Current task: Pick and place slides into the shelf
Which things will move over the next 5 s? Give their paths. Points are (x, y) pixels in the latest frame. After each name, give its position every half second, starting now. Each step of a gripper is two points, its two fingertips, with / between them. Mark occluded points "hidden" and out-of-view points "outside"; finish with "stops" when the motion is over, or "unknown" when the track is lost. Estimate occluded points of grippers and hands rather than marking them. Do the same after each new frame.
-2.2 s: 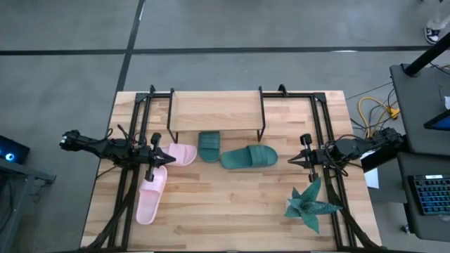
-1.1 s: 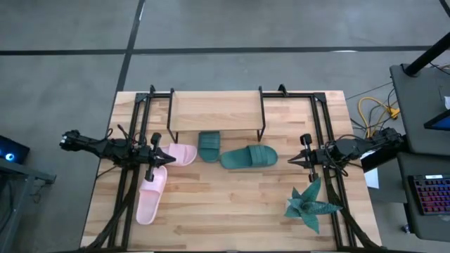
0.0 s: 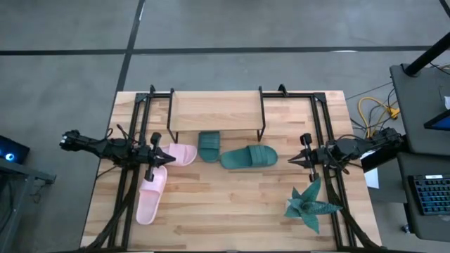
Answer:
robot's left gripper: (176, 160)/(176, 160) (174, 149)/(174, 150) (175, 144)/(175, 152) stops
robot's right gripper: (288, 161)/(288, 161) (290, 146)/(290, 144) (279, 148)/(280, 139) (263, 156)/(263, 148) (263, 159)/(264, 153) (268, 160)/(267, 155) (272, 159)/(272, 154) (269, 159)/(268, 153) (267, 160)/(266, 154) (264, 159)/(263, 153) (260, 163)/(260, 158)

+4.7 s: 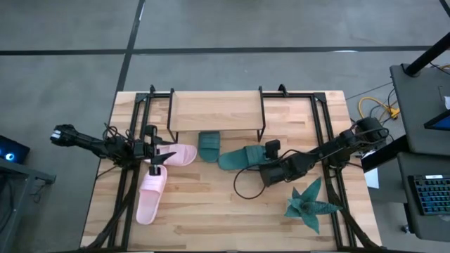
green slide sandal: (246, 158) (242, 164) (237, 170) (236, 169) (234, 172) (227, 162) (226, 132) (229, 104) (231, 84) (232, 89) (241, 96)
robot's right gripper: (263, 159)/(263, 154) (258, 166)/(257, 161) (249, 175)/(247, 170) (248, 173)/(248, 172) (245, 173)/(245, 173) (240, 164)/(240, 164) (243, 130)/(243, 130) (246, 101)/(246, 101) (244, 86)/(244, 86) (239, 92)/(239, 92) (244, 96)/(244, 96)

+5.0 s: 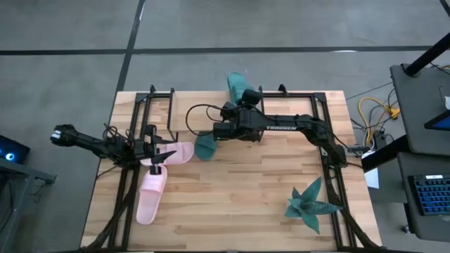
robot's right gripper: (244, 96)/(244, 96) (246, 99)/(246, 99) (247, 108)/(247, 107) (245, 118)/(246, 112) (241, 119)/(242, 114) (245, 139)/(245, 134) (244, 151)/(243, 147) (253, 143)/(252, 136) (250, 135)/(249, 127) (252, 126)/(251, 119) (255, 126)/(254, 119)

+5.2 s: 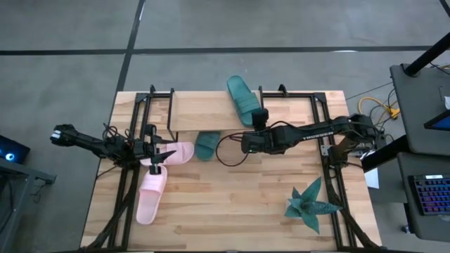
green slide sandal: (244, 101) (246, 100) (248, 99) (247, 103) (250, 105) (250, 106) stops
robot's left gripper: (177, 144)/(178, 151) (177, 144)/(178, 151) (177, 144)/(177, 151) (177, 144)/(177, 151) (177, 144)/(177, 151) (177, 144)/(177, 151) (177, 144)/(177, 151) (177, 144)/(178, 151) (177, 144)/(178, 151) (177, 144)/(178, 152) (186, 148)/(187, 156)
robot's right gripper: (255, 126)/(254, 118) (255, 121)/(255, 121) (253, 119)/(253, 119) (253, 123)/(253, 122) (252, 126)/(252, 125) (254, 134)/(255, 129) (254, 141)/(255, 133) (245, 134)/(249, 125) (246, 140)/(249, 132) (246, 167)/(245, 161) (252, 165)/(252, 160)

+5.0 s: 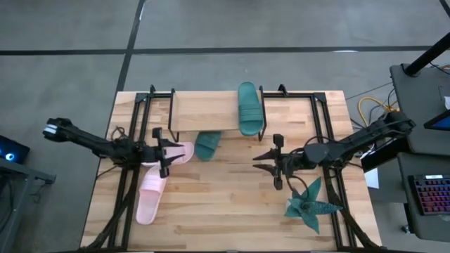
green slide sandal: (209, 137) (209, 137) (209, 137) (209, 137) (209, 137) (210, 136) (214, 141) (221, 151) (220, 161) (217, 159) (212, 153)
robot's left gripper: (186, 148)/(187, 156) (205, 146)/(206, 152) (207, 147)/(207, 152) (206, 145)/(206, 150) (207, 141)/(206, 145) (205, 137)/(205, 141) (205, 139)/(205, 139) (215, 154)/(215, 154) (214, 163)/(214, 163) (205, 154)/(205, 154) (200, 145)/(200, 145)
robot's right gripper: (252, 165)/(252, 160) (252, 158)/(252, 154) (252, 157)/(252, 154) (252, 157)/(252, 154) (252, 157)/(252, 154) (252, 158)/(252, 154) (252, 158)/(252, 154) (252, 157)/(252, 154) (253, 155)/(253, 152) stops

